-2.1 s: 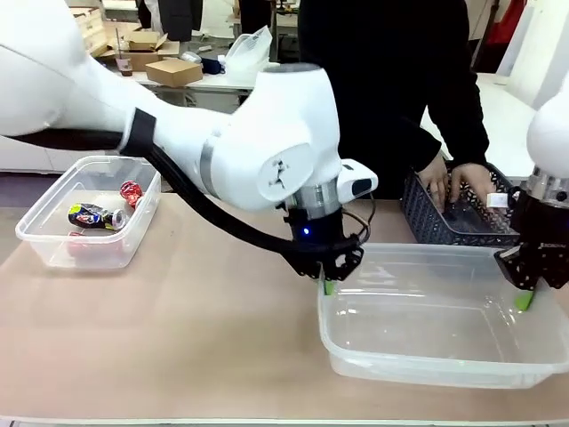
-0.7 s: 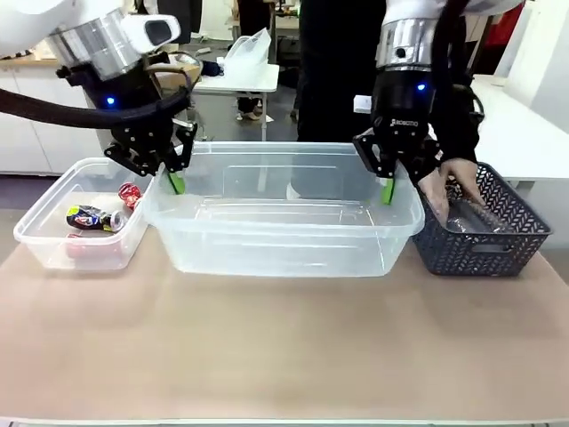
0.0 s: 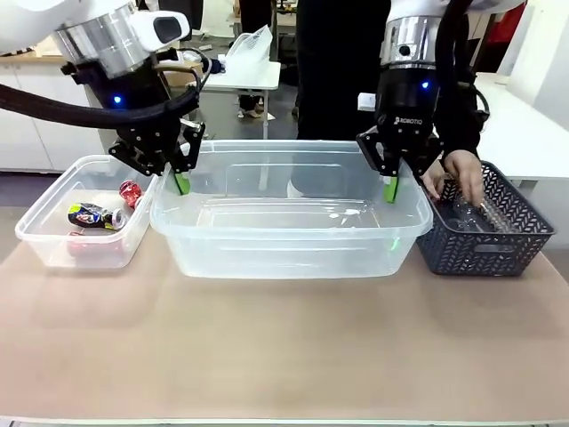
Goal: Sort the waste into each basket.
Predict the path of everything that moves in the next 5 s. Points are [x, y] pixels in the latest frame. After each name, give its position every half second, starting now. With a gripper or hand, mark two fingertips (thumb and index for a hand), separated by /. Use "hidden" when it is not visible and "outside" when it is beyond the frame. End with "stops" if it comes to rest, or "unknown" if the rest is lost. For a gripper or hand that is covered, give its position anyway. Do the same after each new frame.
small plastic bottle with pink label and blue cap: [455, 224] [372, 134] [288, 44] [292, 107] [297, 171] [300, 224] [294, 254] [295, 255] [295, 256] [306, 255] [323, 256]
clear plastic cup: [470, 217] [468, 219] [466, 221] [399, 160] [332, 99] [296, 67] [284, 195] [284, 199] [283, 203] [259, 208] [223, 220]
large clear plastic bottle: [492, 217] [491, 216] [490, 215] [488, 215] [485, 215] [484, 216] [491, 205] [357, 98] [290, 80] [308, 160] [307, 186]
hand on the left: [442, 190]/[437, 199] [357, 121]/[346, 135] [272, 52]/[255, 71] [285, 48]/[261, 71] [298, 45]/[267, 71] [298, 58]/[280, 87] [289, 120]/[266, 129] [292, 63]/[281, 101] [301, 73]/[280, 107] [298, 142]/[283, 163] [290, 118]/[310, 152]
hand on the right: [465, 197]/[477, 206] [452, 207]/[469, 218] [438, 216]/[460, 230] [448, 205]/[477, 218] [459, 195]/[495, 206] [459, 204]/[504, 213] [452, 190]/[498, 197] outside outside outside outside

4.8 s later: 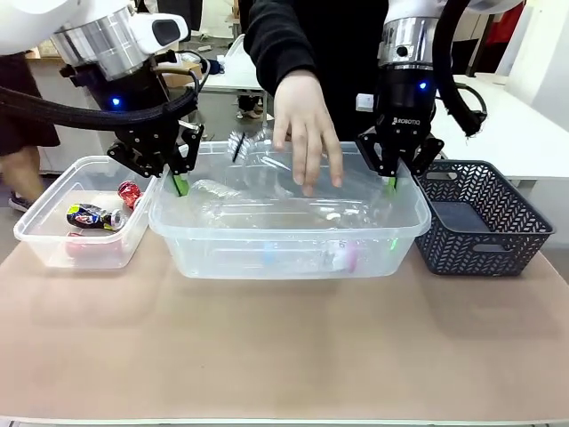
large clear plastic bin: [290, 210] [290, 210] [290, 209] [290, 207] [281, 182] [266, 146] [264, 147] [269, 148] [270, 149] [272, 154] [273, 159]
small plastic bottle with pink label and blue cap: [322, 255] [325, 256] [325, 254] [326, 252] [315, 222] [293, 174] [290, 168] [295, 167] [296, 167] [298, 171] [300, 176]
clear plastic cup: [225, 214] [220, 228] [220, 227] [220, 226] [220, 198] [220, 157] [220, 155] [223, 156] [224, 156] [227, 161] [230, 166]
large clear plastic bottle: [307, 175] [307, 201] [307, 200] [307, 198] [298, 175] [282, 142] [279, 145] [284, 146] [284, 147] [284, 151] [284, 157]
hand on the left: [278, 149]/[309, 195] [307, 73]/[312, 87] [279, 89]/[293, 115] [251, 104]/[274, 143] [235, 103]/[257, 148] [233, 91]/[246, 128] [225, 98]/[242, 128] [220, 104]/[243, 132] [219, 106]/[244, 133] [221, 110]/[243, 138] [224, 114]/[242, 145]
hand on the right: outside outside outside outside [347, 102]/[329, 154] [325, 91]/[321, 130] [322, 103]/[317, 133] [325, 105]/[319, 135] [326, 107]/[319, 136] [328, 111]/[321, 141] [330, 116]/[323, 148]
robot's left gripper: [186, 192]/[183, 193] [186, 192]/[183, 193] [186, 192]/[183, 193] [186, 192]/[183, 193] [186, 169]/[183, 169] [186, 120]/[183, 121] [195, 134]/[192, 135] [197, 137]/[194, 138] [197, 137]/[194, 138] [208, 133]/[185, 140] [216, 131]/[183, 138]
robot's right gripper: [391, 202]/[388, 202] [391, 202]/[388, 202] [391, 202]/[388, 202] [391, 202]/[388, 202] [378, 180]/[376, 180] [349, 148]/[347, 148] [352, 148]/[350, 148] [352, 150]/[350, 149] [352, 150]/[350, 149] [361, 146]/[341, 142] [367, 138]/[340, 133]

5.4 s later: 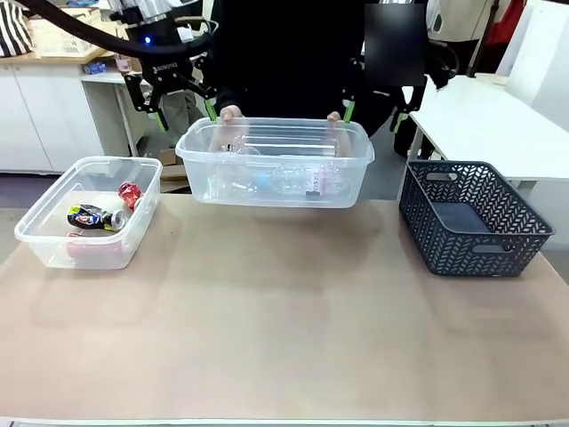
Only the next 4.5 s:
large clear plastic bin: [275, 163] [274, 163] [277, 164] [278, 164] [277, 166] [277, 160] [282, 146] [258, 159] [206, 203] [197, 213]
small plastic bottle with pink label and blue cap: [301, 181] [301, 181] [304, 183] [305, 184] [303, 186] [297, 182] [281, 167] [236, 176] [186, 208] [178, 219]
clear plastic cup: [233, 171] [233, 171] [236, 172] [237, 173] [238, 175] [242, 167] [247, 145] [231, 150] [196, 188] [188, 197]
large clear plastic bottle: [284, 161] [284, 161] [287, 162] [288, 163] [287, 166] [287, 160] [292, 144] [266, 156] [225, 203] [216, 214]
hand on the left: [226, 118]/[242, 149] [226, 118]/[242, 149] [229, 119]/[244, 150] [231, 120]/[245, 151] [233, 120]/[243, 152] [235, 117]/[241, 146] [234, 109]/[234, 129] [232, 119]/[235, 136] [211, 152]/[219, 173] [204, 159]/[216, 180]
hand on the right: [332, 120]/[325, 153] [331, 120]/[325, 153] [334, 120]/[328, 154] [335, 122]/[329, 155] [335, 123]/[329, 158] [334, 120]/[329, 160] [341, 114]/[338, 167] [322, 128]/[314, 186] [318, 145]/[313, 171] [328, 149]/[321, 163]
robot's left gripper: [213, 119]/[168, 129] [212, 111]/[168, 120] [212, 113]/[168, 123] [212, 113]/[168, 122] [205, 82]/[159, 107] [89, 28]/[95, 95] outside/[55, 70] outside/[63, 72] stops
robot's right gripper: [392, 131]/[349, 121] [408, 116]/[363, 104] [405, 120]/[360, 109] [405, 118]/[360, 107] [464, 112]/[424, 78] [551, 139]/[554, 61] [567, 130]/outside [561, 131]/outside stops

